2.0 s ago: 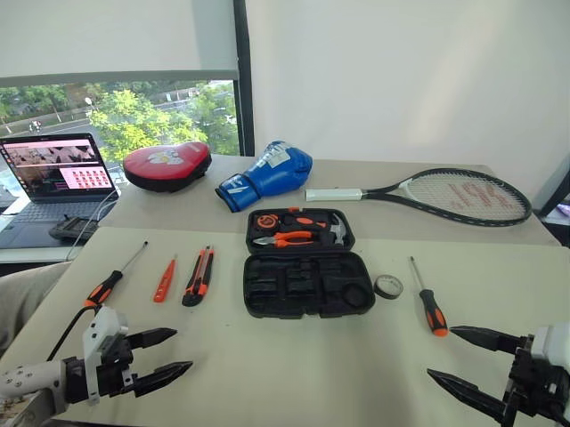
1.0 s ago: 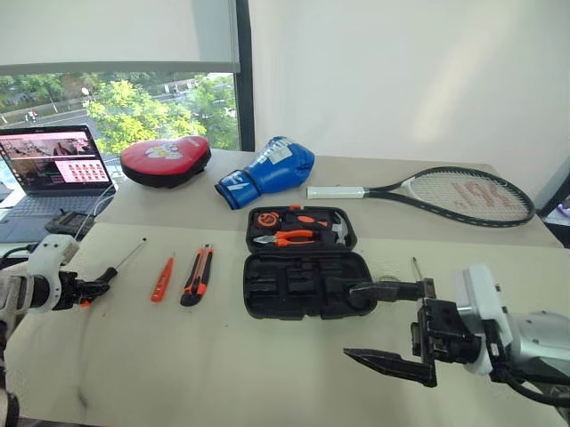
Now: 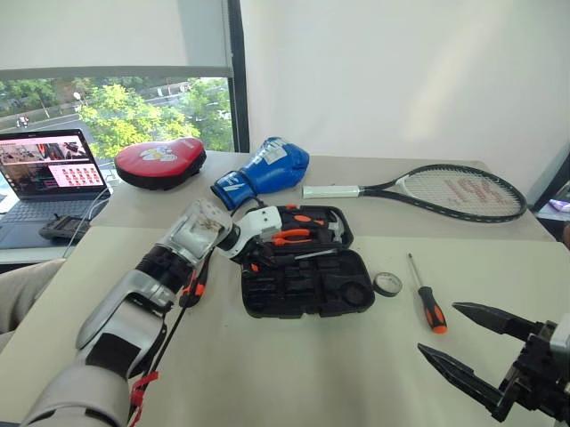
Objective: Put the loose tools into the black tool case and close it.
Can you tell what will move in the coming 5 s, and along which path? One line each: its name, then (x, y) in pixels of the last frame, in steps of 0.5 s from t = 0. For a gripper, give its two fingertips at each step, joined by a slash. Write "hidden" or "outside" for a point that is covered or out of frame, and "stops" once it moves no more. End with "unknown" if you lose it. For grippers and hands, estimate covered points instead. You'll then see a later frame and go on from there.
orange and black Phillips screwdriver: (428, 301) (432, 302) (441, 307) (436, 304) (432, 304) (437, 305) (435, 305) (433, 305) stops
orange and black utility knife: (196, 278) (199, 276) (208, 274) (204, 276) (200, 279) (203, 278) (201, 279) (199, 280) (198, 281) hidden hidden
roll of electrical tape: (387, 284) (390, 285) (399, 288) (394, 287) (390, 287) (395, 289) (393, 288) stops
left gripper: (284, 256)/(282, 265) (282, 237)/(282, 248) (297, 241)/(297, 247) (292, 253)/(292, 259) (287, 254)/(287, 260) (291, 254)/(291, 260) (284, 253)/(284, 260) (281, 251)/(284, 262) (279, 249)/(283, 264) (277, 266)/(283, 295) (284, 281)/(293, 322)
right gripper: (452, 304)/(418, 345) (449, 301)/(412, 342) (442, 294)/(405, 335) (437, 288)/(397, 322) (437, 288)/(397, 309) (430, 281)/(393, 300) (408, 276)/(374, 302) (419, 282)/(383, 302) (429, 287)/(391, 302) (439, 294)/(410, 302) (436, 302)/(423, 307)

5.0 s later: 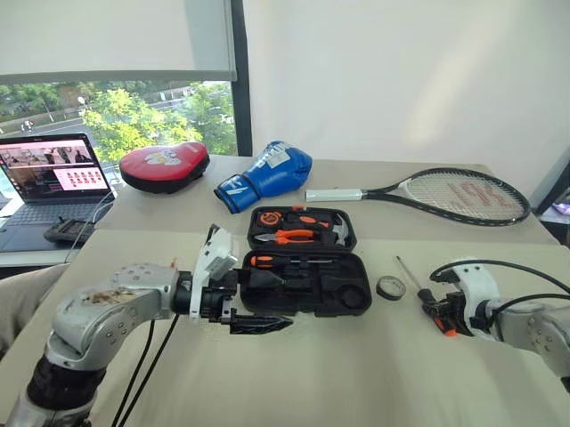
orange and black flathead screwdriver: (281, 262) (277, 261) (274, 261) (272, 262) (270, 262) (269, 263) (268, 265) (271, 265) (273, 264) (276, 263) (282, 262)
orange and black Phillips screwdriver: (430, 302) (370, 282) (322, 267) (318, 270) (316, 271) (315, 273) (315, 275) (318, 276) (320, 276) (324, 276) (330, 274)
orange voltage tester pen: (165, 285) (160, 286) (157, 286) (154, 287) (152, 287) (152, 288) (152, 289) (153, 288) (155, 284) (212, 254) (285, 271)
black tool case: (304, 264) (300, 263) (297, 262) (294, 263) (293, 263) (292, 265) (292, 267) (294, 266) (296, 266) (299, 265) (305, 264)
left gripper: (284, 281)/(293, 322) (254, 283)/(264, 323) (229, 285)/(240, 324) (225, 281)/(239, 320) (224, 275)/(240, 310) (185, 273)/(209, 296) (147, 272)/(178, 281) (140, 283)/(166, 285) (148, 288)/(161, 291) (208, 254)/(212, 262) (274, 266)/(273, 275)
right gripper: (436, 302)/(423, 307) (372, 280)/(365, 287) (321, 262)/(318, 271) (313, 265)/(313, 274) (307, 248)/(307, 254) (314, 253)/(310, 274) (321, 257)/(313, 294) (336, 259)/(324, 302) (342, 262)/(328, 304) (349, 271)/(334, 316) (378, 286)/(358, 334)

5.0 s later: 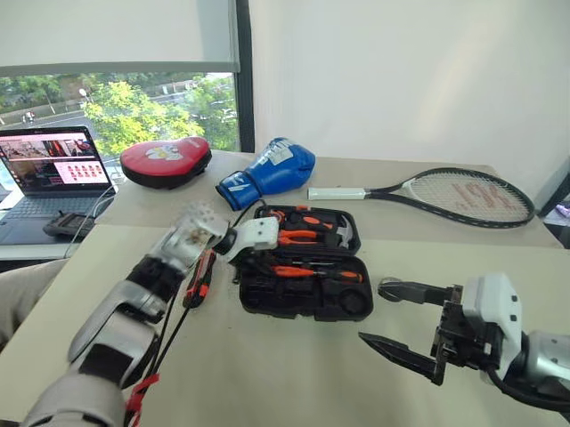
orange and black utility knife: (199, 278) (199, 278) (201, 278) (200, 278) (199, 278) (202, 279) (205, 281) (201, 280) (207, 280) (202, 280) (211, 269)
left gripper: (274, 266)/(273, 275) (265, 268)/(265, 277) (270, 270)/(269, 278) (267, 270)/(265, 281) (276, 248)/(275, 256) (289, 256)/(291, 265) (285, 264)/(284, 270) (283, 270)/(283, 276) (289, 278)/(289, 283) (292, 264)/(292, 269) (268, 249)/(273, 254)
right gripper: (378, 286)/(358, 334) (387, 291)/(363, 335) (387, 291)/(363, 336) (386, 295)/(363, 339) (383, 294)/(361, 339) (382, 294)/(361, 338) (386, 294)/(363, 339) (387, 294)/(364, 338) (385, 295)/(362, 340) (387, 296)/(364, 340) (383, 292)/(362, 337)

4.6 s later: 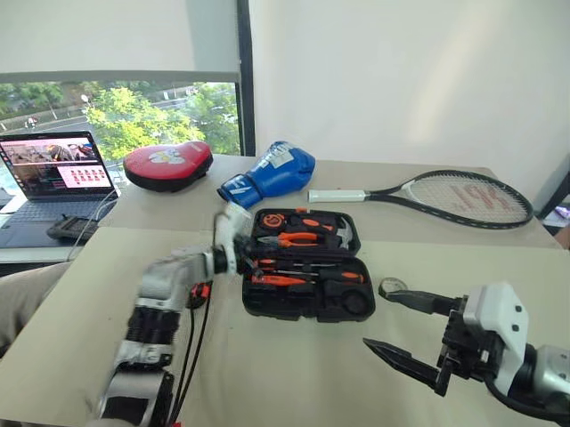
orange and black utility knife: (201, 279) (214, 267) (227, 254) (274, 256) (293, 291) (297, 299) (296, 301) stops
roll of electrical tape: (393, 289) (394, 289) (395, 290) (396, 291) (394, 289) (394, 290) (393, 289) (392, 290) (390, 288) (390, 287) (382, 284)
left gripper: (286, 249)/(286, 254) (263, 249)/(270, 254) (240, 248)/(254, 254) (260, 254)/(271, 271) (278, 285)/(280, 302) (284, 288)/(284, 301) (288, 283)/(288, 289) (286, 288)/(286, 298) (284, 272)/(292, 296) (279, 282)/(289, 314) (269, 276)/(282, 307)
right gripper: (386, 294)/(362, 339) (383, 292)/(362, 337) (380, 289)/(361, 334) (385, 294)/(366, 335) (405, 302)/(382, 344) (410, 302)/(386, 346) (407, 301)/(383, 344) (402, 299)/(379, 334) (404, 277)/(379, 293) (395, 278)/(379, 292) (383, 267)/(369, 279)

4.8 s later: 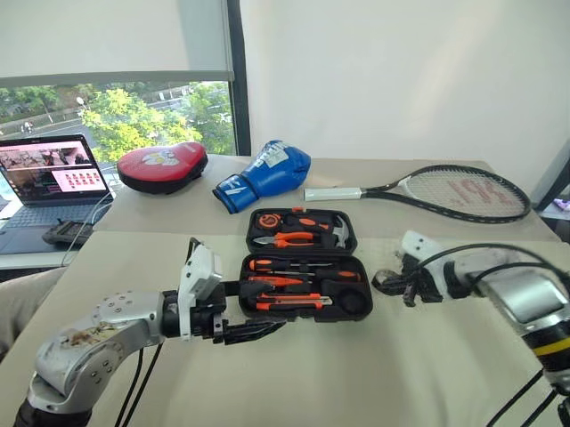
orange and black flathead screwdriver: (280, 265) (281, 265) (282, 264) (281, 266) (278, 270) (275, 275) (275, 278) hidden hidden hidden hidden
orange and black Phillips screwdriver: (328, 275) (329, 276) (330, 276) (328, 278) (327, 283) (326, 288) (325, 294) hidden hidden hidden hidden
orange voltage tester pen: (276, 281) (277, 281) (278, 280) (276, 281) (274, 288) (272, 294) (270, 297) hidden hidden hidden hidden
orange and black utility knife: (293, 302) (294, 301) (294, 301) (293, 302) (291, 310) (289, 317) (286, 322) hidden hidden hidden hidden
roll of electrical tape: (387, 281) (375, 289) (363, 298) (354, 304) (354, 311) (354, 318) (352, 326) hidden hidden hidden hidden
black tool case: (304, 266) (305, 266) (306, 267) (305, 267) (305, 266) (304, 265) (306, 280) (306, 312) (304, 318) (289, 279) (286, 269)
left gripper: (275, 286)/(287, 322) (259, 261)/(274, 285) (244, 235)/(262, 248) (249, 217)/(253, 223) (246, 220)/(248, 225) (243, 222)/(244, 227) (233, 244)/(234, 252) (208, 283)/(216, 302) (217, 283)/(219, 290) (237, 282)/(237, 286) (273, 271)/(279, 294)
right gripper: (390, 273)/(375, 286) (372, 258)/(361, 269) (354, 242)/(348, 253) (346, 233)/(343, 239) (354, 236)/(351, 241) (362, 238)/(360, 243) (376, 264)/(374, 272) (395, 322)/(390, 344) (363, 365)/(360, 374) (342, 284)/(340, 290) (351, 279)/(338, 295)

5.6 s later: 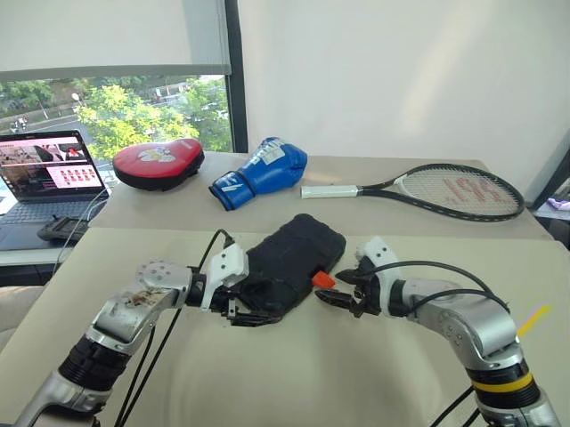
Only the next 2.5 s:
right gripper: (335, 275)/(314, 292) (329, 278)/(317, 288) (324, 276)/(313, 286) (322, 284)/(305, 298) (327, 282)/(323, 287) (312, 282)/(309, 286)

